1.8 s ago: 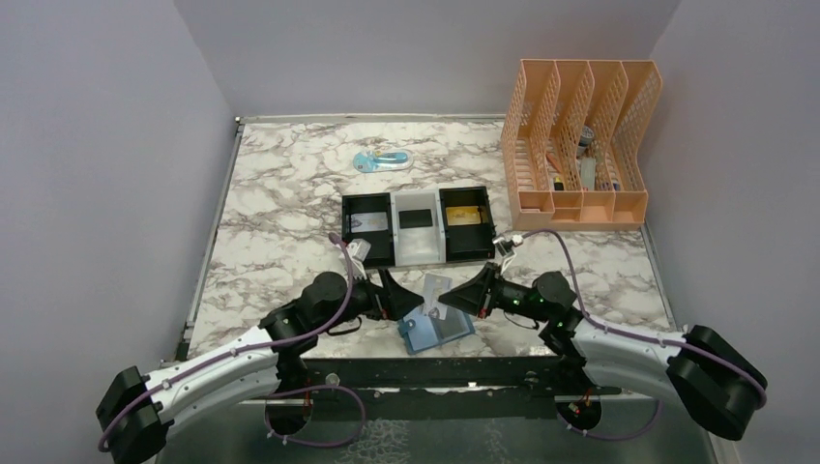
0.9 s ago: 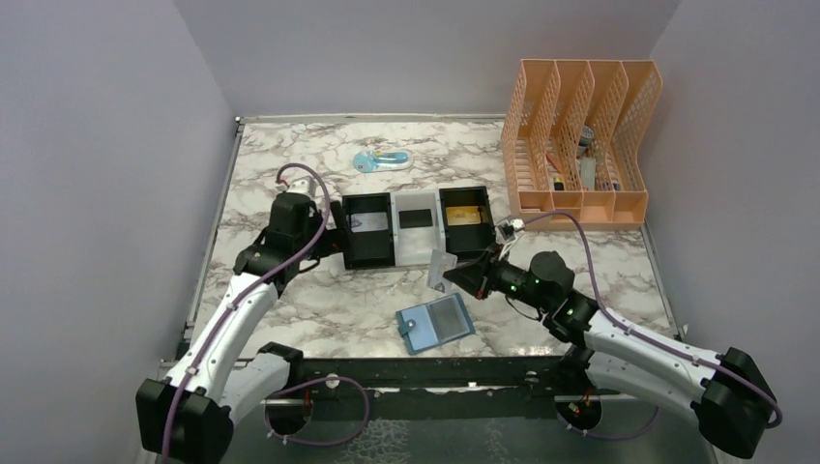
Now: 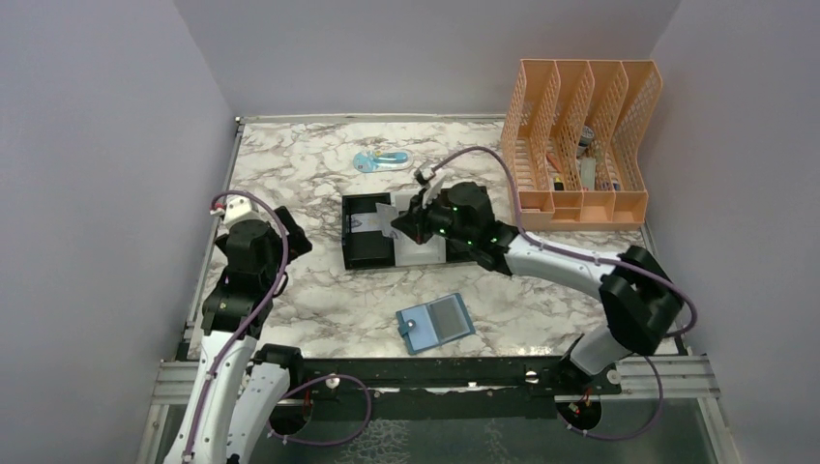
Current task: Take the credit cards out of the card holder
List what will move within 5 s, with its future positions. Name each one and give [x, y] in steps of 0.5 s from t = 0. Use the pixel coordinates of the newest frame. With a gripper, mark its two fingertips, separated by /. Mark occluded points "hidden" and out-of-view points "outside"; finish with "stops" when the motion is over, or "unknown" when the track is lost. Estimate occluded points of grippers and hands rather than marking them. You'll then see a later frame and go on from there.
silver credit card: [388, 220] [369, 222] hidden hidden hidden hidden hidden hidden hidden hidden [368, 222]
robot's right gripper: [391, 224]/[392, 223] [362, 217]/[363, 216] [367, 212]/[367, 211] [368, 216]/[369, 213] [369, 217]/[370, 212] [368, 226]/[373, 209] [365, 228]/[371, 210] [361, 224]/[369, 201] [360, 225]/[368, 202] [361, 230]/[370, 206] [354, 206]/[368, 191]

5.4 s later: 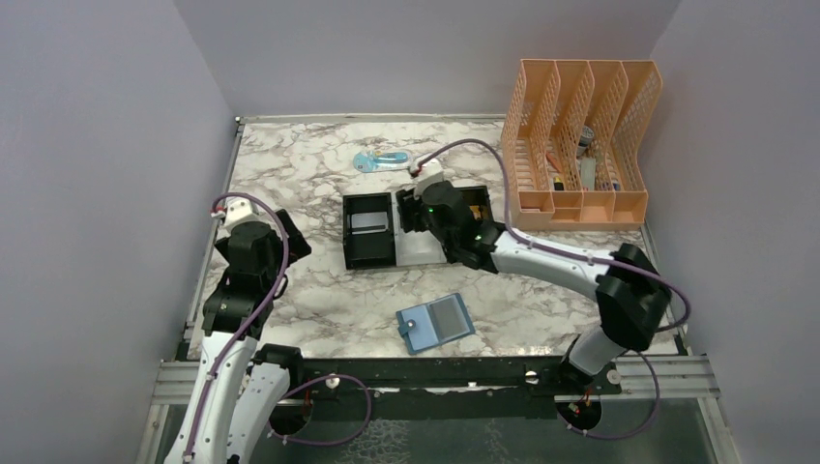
robot's left gripper: [261, 250]/[298, 232] [322, 258]/[348, 245] [381, 290]/[405, 290] [390, 328]/[411, 331] [394, 334]/[414, 337] [400, 333]/[410, 334] stops
robot's right gripper: [399, 208]/[419, 199] [434, 257]/[453, 252] [445, 277]/[460, 271] [444, 309]/[457, 304] [449, 315]/[462, 311] stops

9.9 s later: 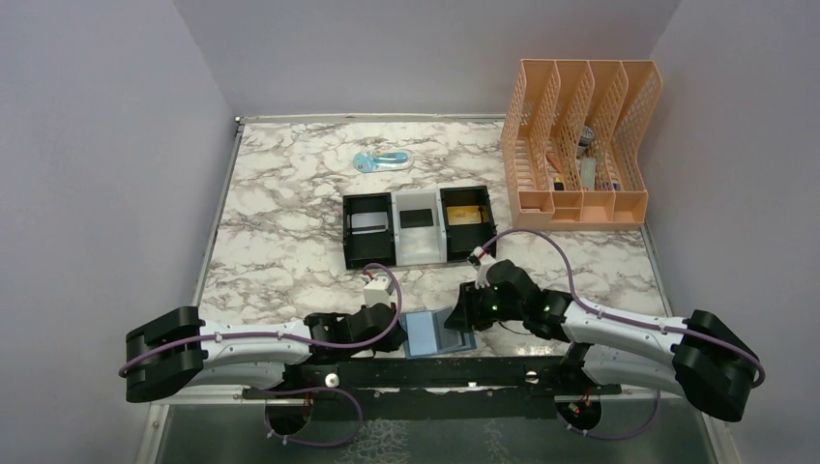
robot's left gripper: [405, 334]/[406, 334] [405, 334]/[406, 334] [395, 333]/[402, 334] [394, 331]/[404, 332] [413, 332]/[423, 334] [412, 336]/[417, 337] [414, 335]/[418, 336] [410, 336]/[414, 337] stops
robot's right gripper: [445, 324]/[453, 321] [435, 327]/[443, 324] [423, 330]/[430, 327] [429, 323]/[436, 320] [431, 327]/[437, 325] stops

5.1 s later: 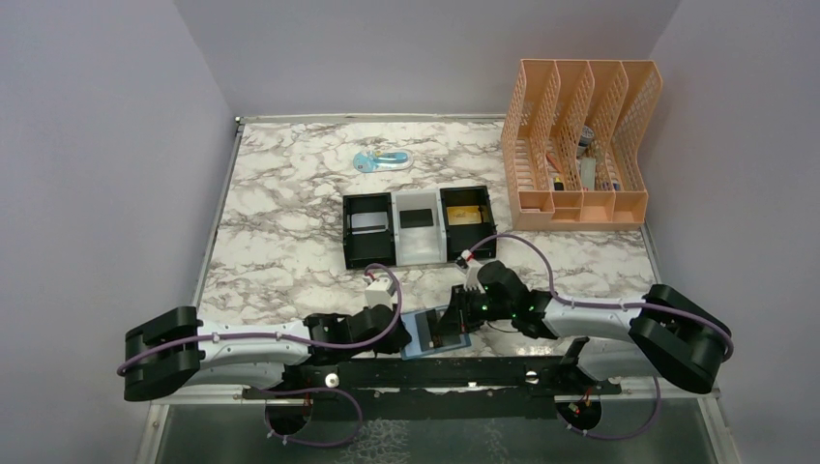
black credit card: [429, 329] [430, 328] [432, 327] [434, 326] [436, 323] [441, 311] [450, 296] [453, 271] [443, 232] hidden hidden
robot's left gripper: [407, 337]/[410, 337] [419, 322]/[426, 324] [420, 332]/[420, 332] [421, 331]/[421, 331] [421, 331]/[421, 331] [413, 330]/[415, 331] [388, 285]/[416, 290] [343, 247]/[378, 243] [306, 250]/[344, 244] stops
robot's right gripper: [435, 329]/[437, 329] [436, 329]/[438, 328] [436, 326]/[438, 325] [433, 326]/[437, 326] [430, 324]/[431, 324] [440, 308]/[440, 308] [451, 293]/[451, 292] [459, 273]/[460, 272] [427, 222]/[429, 222] [419, 222]/[420, 221] [410, 217]/[410, 215]

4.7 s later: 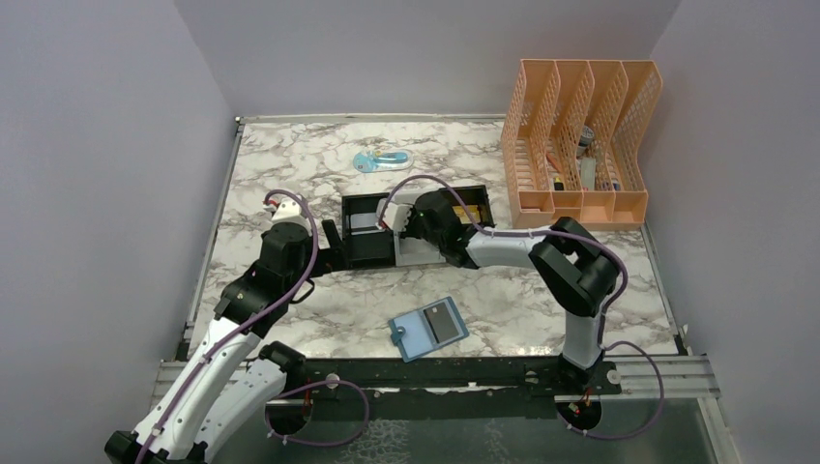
robot's left gripper: [306, 251]/[344, 246] [305, 251]/[344, 246] [305, 251]/[344, 246] [306, 252]/[344, 246] [344, 260]/[376, 259] [410, 309]/[432, 314] [419, 320]/[434, 321] [422, 319]/[434, 319] [424, 322]/[434, 322] stops
robot's right gripper: [411, 212]/[411, 211] [408, 220]/[408, 211] [411, 224]/[411, 211] [411, 213]/[416, 200] [446, 242]/[458, 237] [444, 295]/[453, 293] [447, 313]/[454, 312] [447, 316]/[453, 315] stops

